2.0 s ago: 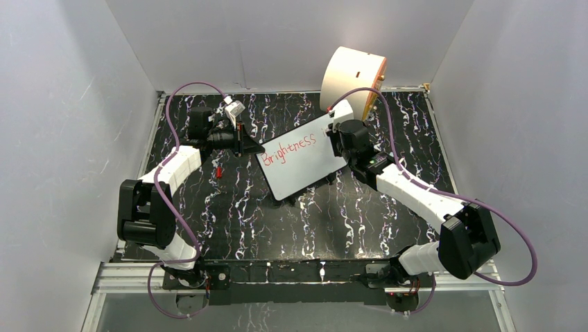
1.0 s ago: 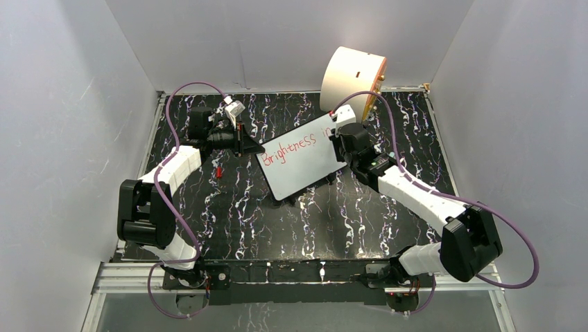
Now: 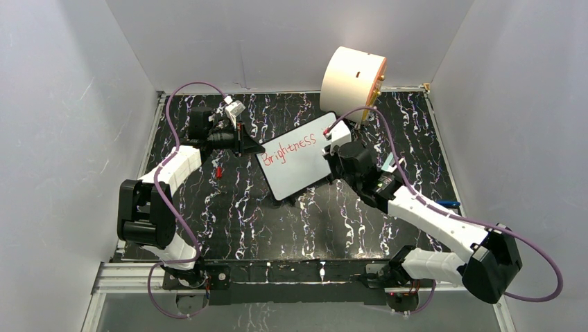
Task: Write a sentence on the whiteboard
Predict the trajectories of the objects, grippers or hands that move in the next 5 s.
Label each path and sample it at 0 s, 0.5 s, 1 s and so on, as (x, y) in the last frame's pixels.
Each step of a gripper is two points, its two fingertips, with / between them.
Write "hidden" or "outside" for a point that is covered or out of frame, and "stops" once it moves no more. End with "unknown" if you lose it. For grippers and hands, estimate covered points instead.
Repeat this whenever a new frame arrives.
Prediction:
red marker pen: (327, 156) (318, 169) (311, 176) (306, 178) (301, 180) (293, 184) stops
robot's right gripper: (329, 158)/(332, 157) (319, 172)/(321, 171) (314, 175)/(317, 173) (311, 176)/(314, 175) (302, 180)/(304, 178) (295, 182)/(297, 180) stops

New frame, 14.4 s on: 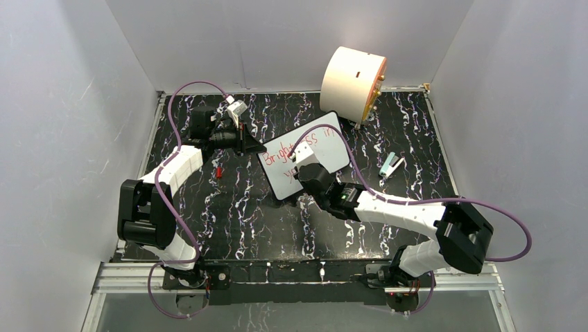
red marker pen: (298, 176) (299, 175) (301, 174) (303, 173) (304, 174) (304, 175) (304, 173) (303, 172) (305, 169) (308, 166) (317, 163)
robot's right gripper: (307, 173)/(309, 171) (310, 177)/(312, 176) (312, 179)/(314, 178) (311, 172)/(314, 171) (310, 172)/(312, 170) (312, 175)/(315, 174) (313, 176)/(315, 175) (311, 172)/(314, 170) (312, 168)/(315, 167) (315, 165)/(317, 164) (323, 164)/(326, 163)

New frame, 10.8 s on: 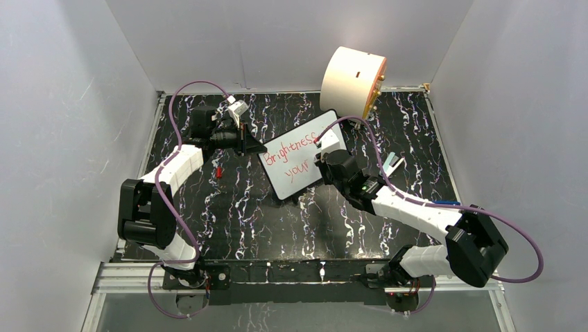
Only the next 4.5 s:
red marker pen: (319, 163) (319, 164) (321, 163) (323, 161) (324, 158) (324, 158) (326, 158) (327, 157) stops
robot's right gripper: (322, 165)/(324, 163) (323, 167)/(325, 165) (325, 166)/(328, 164) (328, 163)/(330, 162) (327, 161)/(329, 160) (327, 160)/(330, 159) (330, 162)/(333, 161) (332, 161)/(335, 160) stops

